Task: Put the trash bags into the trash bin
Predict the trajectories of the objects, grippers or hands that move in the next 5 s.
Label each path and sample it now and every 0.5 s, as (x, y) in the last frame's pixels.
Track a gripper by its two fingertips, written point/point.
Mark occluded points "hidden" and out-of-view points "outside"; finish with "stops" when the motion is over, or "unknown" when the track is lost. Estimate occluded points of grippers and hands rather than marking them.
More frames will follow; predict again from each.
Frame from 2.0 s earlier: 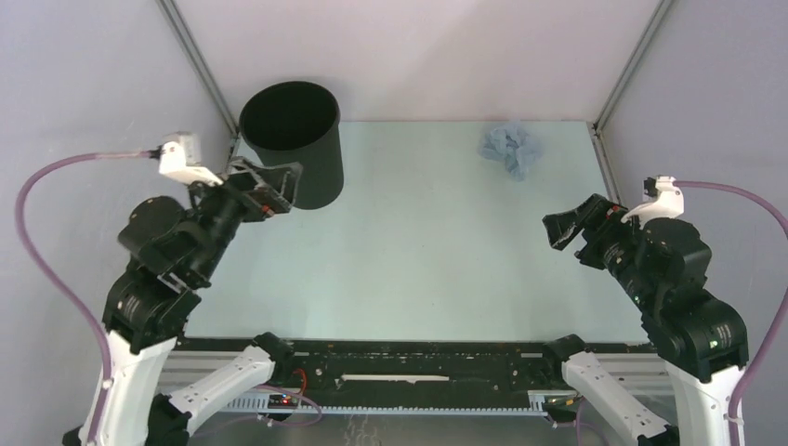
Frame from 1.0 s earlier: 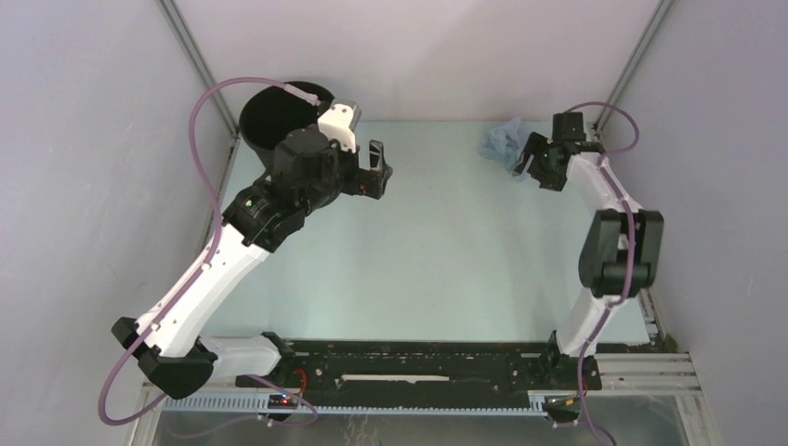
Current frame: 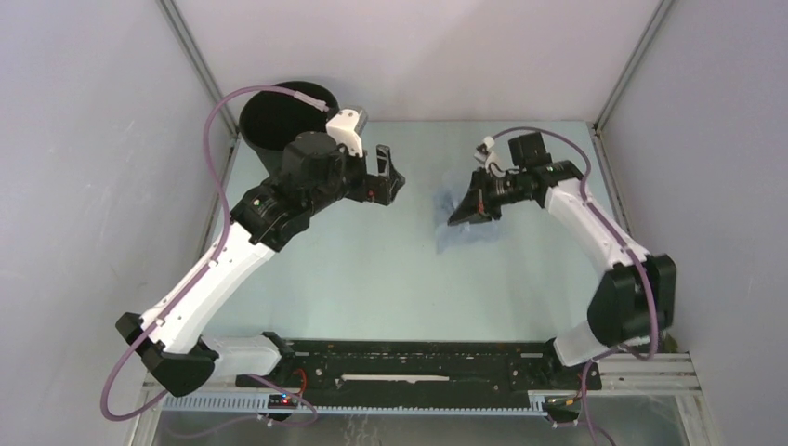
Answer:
blue plastic trash bag: (464, 217) (450, 260) (462, 282) (462, 281) (454, 251) (436, 186) (441, 237) (431, 199) (440, 199) (448, 180) (452, 167)
robot's left gripper: (368, 170)/(404, 179) (378, 211)/(411, 212) (402, 238)/(433, 239) (423, 264)/(449, 276) (431, 211)/(431, 211) (379, 166)/(379, 166) (423, 160)/(423, 160) (387, 215)/(387, 215) (423, 109)/(423, 109) (382, 256)/(382, 256) (411, 97)/(411, 97)
robot's right gripper: (451, 222)/(451, 222) (457, 282)/(457, 282) (478, 297)/(478, 297) (482, 289)/(482, 289) (482, 250)/(482, 250) (478, 228)/(478, 228) (473, 200)/(473, 200) (467, 255)/(467, 255) (474, 147)/(474, 147) (468, 291)/(468, 291) (486, 158)/(486, 158)

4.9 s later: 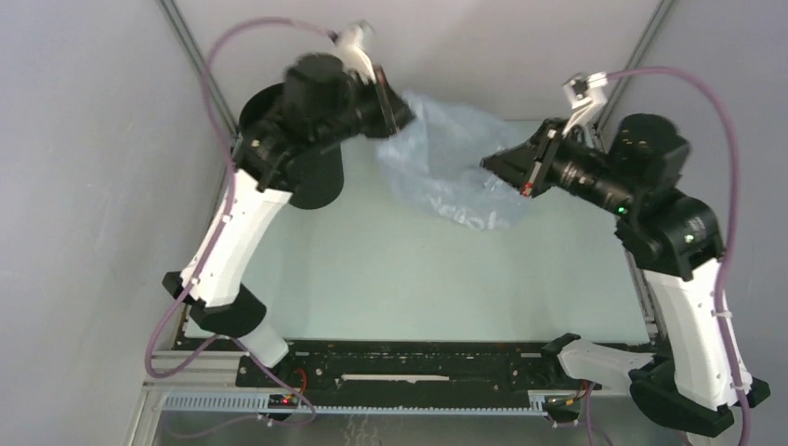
blue plastic trash bag: (454, 163) (437, 196) (426, 224) (425, 238) (425, 241) (425, 241) (437, 245) (441, 249) (437, 233) (463, 130) (456, 175)
robot's left gripper: (417, 113)/(417, 113) (377, 244)/(377, 244) (372, 212)/(393, 212) (350, 249)/(385, 248) (357, 243)/(395, 245) (364, 256)/(379, 258) (373, 251)/(373, 251) (384, 244)/(384, 244) (385, 213)/(385, 213) (380, 130)/(380, 130) (373, 251)/(373, 251)
robot's right gripper: (482, 163)/(482, 163) (475, 277)/(475, 277) (473, 240)/(473, 240) (471, 228)/(471, 228) (471, 214)/(471, 214) (472, 216)/(472, 216) (478, 240)/(499, 247) (497, 274)/(528, 279) (502, 234)/(502, 234) (519, 167)/(519, 167) (489, 276)/(489, 276)

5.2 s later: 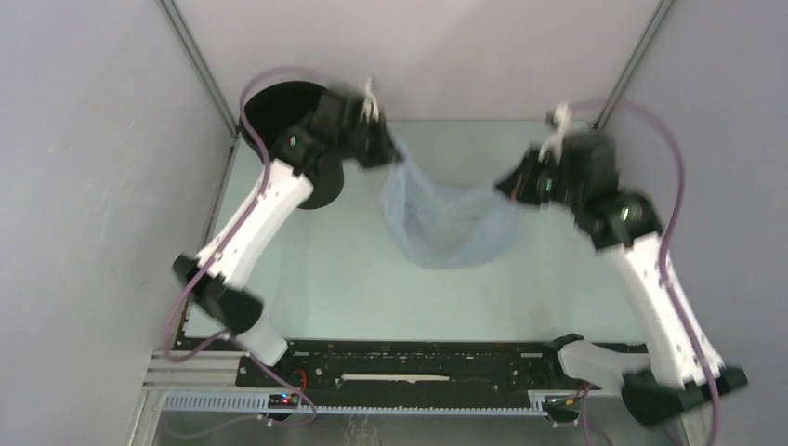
blue plastic trash bag: (447, 217) (463, 85) (439, 235) (446, 231) (452, 228) (440, 163) (440, 227) (441, 231) (474, 242) (525, 260) (533, 280)
robot's left gripper: (404, 160)/(404, 160) (369, 180)/(369, 180) (387, 201)/(387, 201) (389, 147)/(389, 147) (385, 225)/(385, 225) (382, 115)/(382, 115) (364, 263)/(364, 263) (385, 194)/(387, 193) (280, 161)/(307, 138) (256, 159)/(270, 126) (270, 158)/(277, 144)
robot's right gripper: (494, 188)/(494, 188) (493, 215)/(493, 215) (491, 226)/(491, 226) (501, 190)/(501, 190) (495, 248)/(495, 248) (508, 148)/(508, 148) (495, 274)/(495, 274) (498, 230)/(498, 230) (535, 221)/(535, 221) (563, 221)/(563, 221) (572, 222)/(572, 222)

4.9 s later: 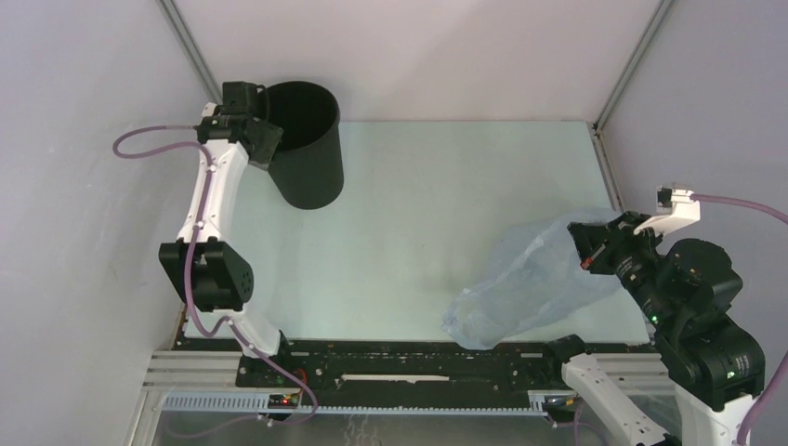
blue plastic trash bag: (533, 280) (532, 278) (529, 278) (528, 278) (528, 278) (529, 277) (518, 263) (461, 200) (438, 176) (426, 160) (413, 144)
black trash bin: (294, 143) (342, 151) (385, 172) (403, 181) stops
robot's left gripper: (269, 159)/(276, 142) (301, 167)/(302, 166) (352, 182)/(354, 181) (336, 176)/(366, 167) (402, 246)/(423, 262) (433, 281)/(453, 301) (463, 261)/(463, 261) (420, 113)/(420, 113) (326, 39)/(326, 39) (338, 14)/(338, 14) (375, 56)/(375, 56)
robot's right gripper: (572, 222)/(572, 222) (568, 219)/(568, 219) (559, 218)/(559, 218) (554, 221)/(554, 221) (548, 219)/(548, 219) (545, 219)/(545, 219) (555, 223)/(555, 223) (555, 165)/(555, 165) (517, 55)/(517, 55) (499, 52)/(499, 52) (503, 108)/(514, 116)

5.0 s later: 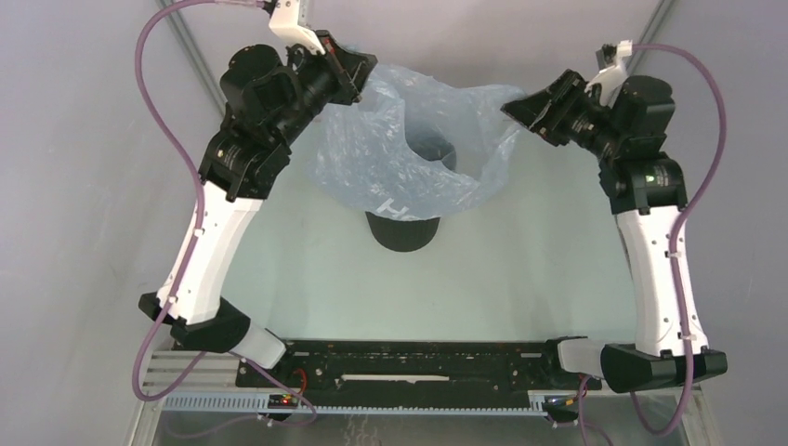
blue plastic trash bag: (412, 143) (414, 139) (416, 135) (415, 131) (414, 127) (409, 126) (413, 122) (428, 115) (431, 117) stops
black trash bin: (403, 181) (403, 181) (403, 181) (402, 181) (402, 181) (401, 181) (404, 180) (413, 177) (413, 177) (412, 176) (417, 169)
robot's left gripper: (375, 56)/(375, 56) (381, 40)/(381, 40) (392, 32)/(392, 32) (434, 40)/(434, 40) (410, 12)/(410, 12) (414, 13)/(414, 13) (414, 7)/(414, 7) (403, 33)/(403, 33) (405, 32)/(405, 32) (411, 34)/(411, 34) (360, 77)/(360, 77)
robot's right gripper: (504, 106)/(517, 114) (508, 81)/(534, 83) (413, 124)/(420, 124) (403, 141)/(409, 140) (425, 125)/(433, 124) (374, 148)/(378, 146) (420, 156)/(424, 156) (421, 159)/(432, 157) (390, 150)/(398, 148) (411, 182)/(417, 182) (406, 188)/(416, 186)

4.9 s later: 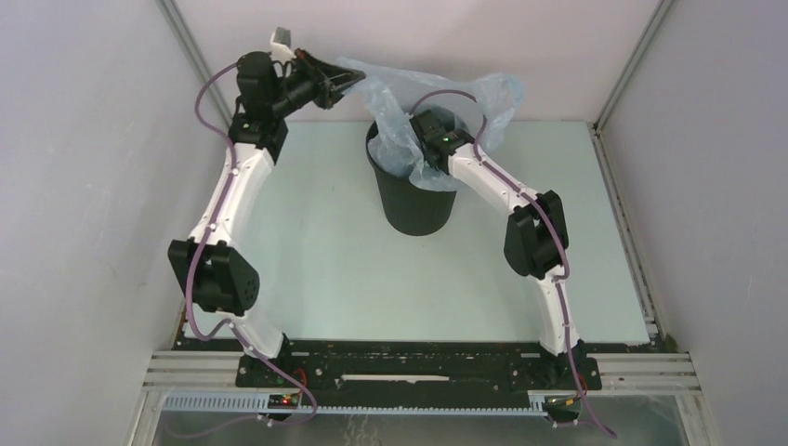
blue plastic trash bag: (431, 122) (441, 117) (451, 118) (446, 116) (443, 118) (440, 119) (440, 116) (430, 116) (406, 116) (408, 121) (414, 113)
robot's left gripper: (365, 74)/(365, 74) (360, 84)/(360, 84) (380, 101)/(380, 101) (375, 108)/(375, 108) (372, 109)/(372, 109) (364, 125)/(371, 118) (351, 128)/(366, 113) (356, 128)/(361, 122) (356, 123)/(357, 122) (358, 115)/(358, 115) (351, 114)/(351, 114)
robot's right gripper: (409, 188)/(417, 187) (400, 172)/(419, 168) (396, 150)/(419, 152) (395, 143)/(415, 144) (406, 110)/(439, 106) (465, 93)/(506, 89) (513, 104)/(552, 106) (476, 130)/(503, 142) (418, 126)/(435, 138) (436, 132)/(458, 143) (447, 125)/(471, 135)

